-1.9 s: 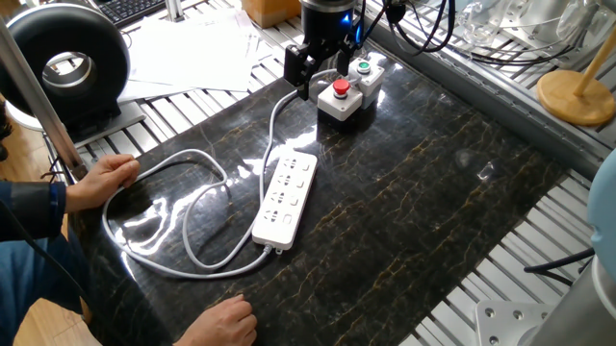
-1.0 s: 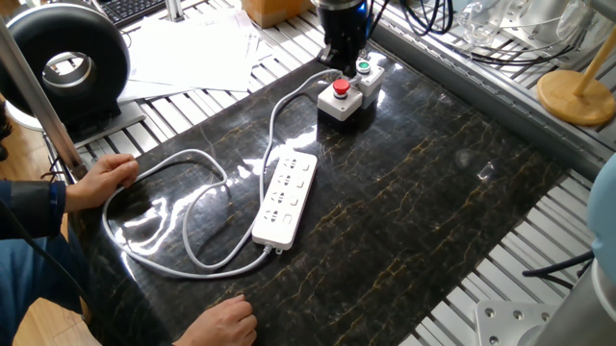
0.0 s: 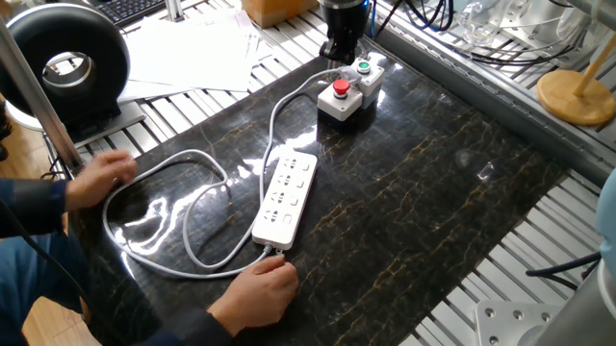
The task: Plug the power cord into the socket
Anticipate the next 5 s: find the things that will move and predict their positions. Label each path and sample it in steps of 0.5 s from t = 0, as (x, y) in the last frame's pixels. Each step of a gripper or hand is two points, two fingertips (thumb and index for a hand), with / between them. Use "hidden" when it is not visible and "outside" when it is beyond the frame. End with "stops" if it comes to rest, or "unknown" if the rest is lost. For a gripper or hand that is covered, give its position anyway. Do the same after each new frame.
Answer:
white power strip: (285, 200) (285, 200) (288, 199) (316, 199) (359, 209) (362, 217) (367, 223) (372, 223) (366, 219) (354, 209) (345, 203)
hand on the left: (135, 165)/(130, 154) (105, 329)/(102, 343) (110, 319)/(112, 340) (108, 307)/(113, 331) (120, 301)/(129, 332) (128, 299)/(137, 335) (130, 299)/(139, 336) (131, 299)/(141, 337) stops
hand on the right: (280, 258)/(293, 266) (258, 233)/(295, 241) (261, 223)/(303, 231) (277, 222)/(324, 229) (315, 226)/(360, 246) (319, 237)/(366, 259) (322, 243)/(369, 265) (320, 238)/(371, 263) (307, 227)/(365, 250) (302, 228)/(355, 235) (297, 222)/(348, 227)
gripper: (347, 61)/(347, 60) (336, 72)/(337, 72) (344, 80)/(345, 80) (363, 78)/(364, 78) (377, 83)/(377, 82) (381, 80)/(381, 79) (386, 81)/(386, 81) (375, 72)/(376, 71) (375, 72)/(375, 72) (377, 79)/(377, 78) (363, 84)/(363, 84)

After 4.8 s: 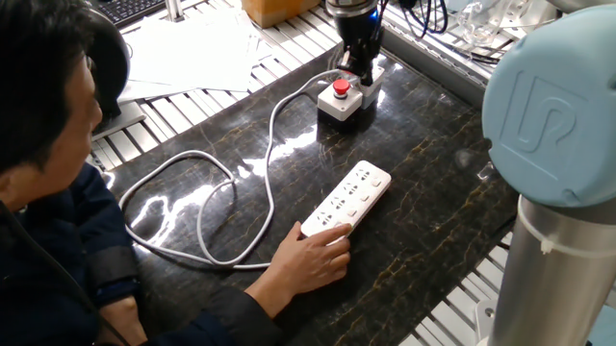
gripper: (367, 83)/(367, 82) (365, 83)/(366, 83) (365, 62)/(365, 61) (351, 52)/(353, 50) (336, 57)/(345, 47) (333, 64)/(342, 54) (338, 65)/(345, 58) (340, 59)/(341, 59) (341, 55)/(341, 55) (340, 54)/(340, 53) (332, 51)/(332, 50)

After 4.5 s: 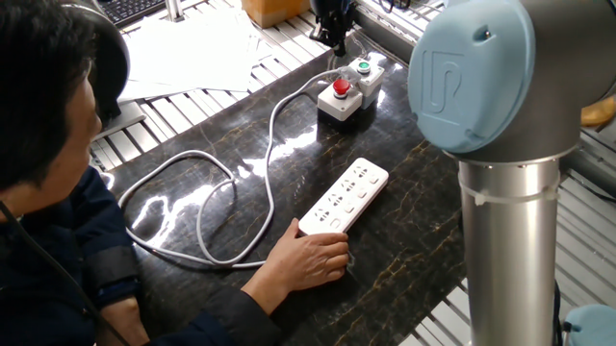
gripper: (340, 54)/(340, 53) (332, 51)/(332, 50) (332, 62)/(340, 55) (328, 64)/(341, 51) (334, 63)/(345, 51) (337, 68)/(349, 57) (338, 72)/(350, 62) (341, 74)/(353, 63) stops

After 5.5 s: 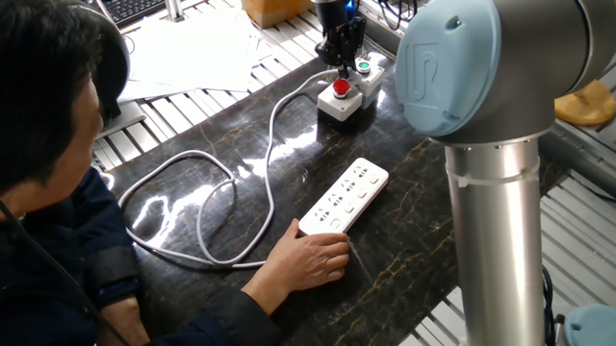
white power strip: (343, 201) (343, 201) (343, 201) (335, 197) (301, 178) (276, 166) (292, 166) (305, 161) (303, 144) (304, 146) (304, 158)
grey power cord plug: (349, 74) (343, 65) (334, 53) (299, 52) (278, 60) (278, 54) (276, 43) (273, 44) (270, 56) (268, 61) (269, 66)
red button box: (340, 103) (339, 103) (338, 104) (338, 104) (338, 104) (338, 104) (338, 104) (341, 102) (348, 96) (353, 90) (353, 90)
hand on the right: (295, 219)/(346, 236) (295, 219)/(346, 236) (295, 219)/(346, 236) (287, 216)/(338, 232) (255, 200)/(305, 210) (235, 190)/(284, 196) (250, 187)/(297, 197) (260, 178)/(304, 191) (260, 161)/(303, 171) (262, 164)/(303, 176) (261, 183)/(298, 191)
gripper: (347, 73)/(348, 72) (343, 69)/(344, 68) (332, 50)/(333, 50) (290, 50)/(290, 50) (274, 55)/(274, 55) (272, 49)/(273, 49) (272, 36)/(272, 35) (269, 38)/(269, 37) (262, 54)/(263, 53) (264, 57)/(264, 56) (262, 60)/(262, 59)

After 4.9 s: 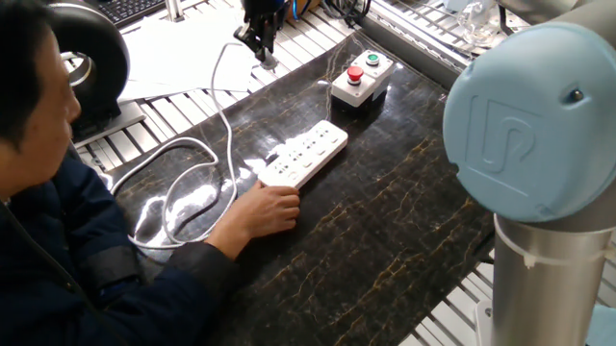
grey power cord plug: (268, 61) (281, 86) (299, 109) (307, 123) (308, 128) (310, 131) (309, 135) stops
hand on the right: (260, 182)/(297, 190) (266, 186)/(301, 193) (268, 188)/(301, 194) (266, 189)/(299, 196) (267, 190)/(301, 197) (271, 193)/(306, 200) (275, 195)/(310, 202) (277, 197)/(313, 205) stops
gripper: (262, 56)/(262, 56) (272, 80)/(273, 80) (295, 107)/(296, 106) (302, 121)/(302, 120) (304, 126)/(304, 125) (305, 128)/(305, 127) stops

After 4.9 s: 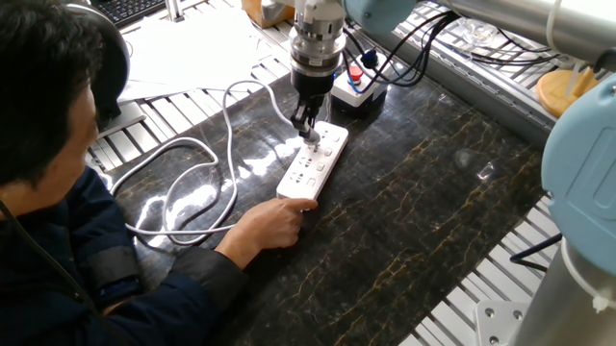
gripper: (306, 132)/(306, 131) (307, 132)/(307, 132) (306, 134)/(306, 133) (306, 134)/(306, 134) (308, 133)/(308, 133) (312, 131)/(312, 130) (312, 131)/(312, 130) (316, 132)/(318, 126) (313, 133)/(315, 125) (313, 136)/(316, 123) (313, 137)/(317, 120)

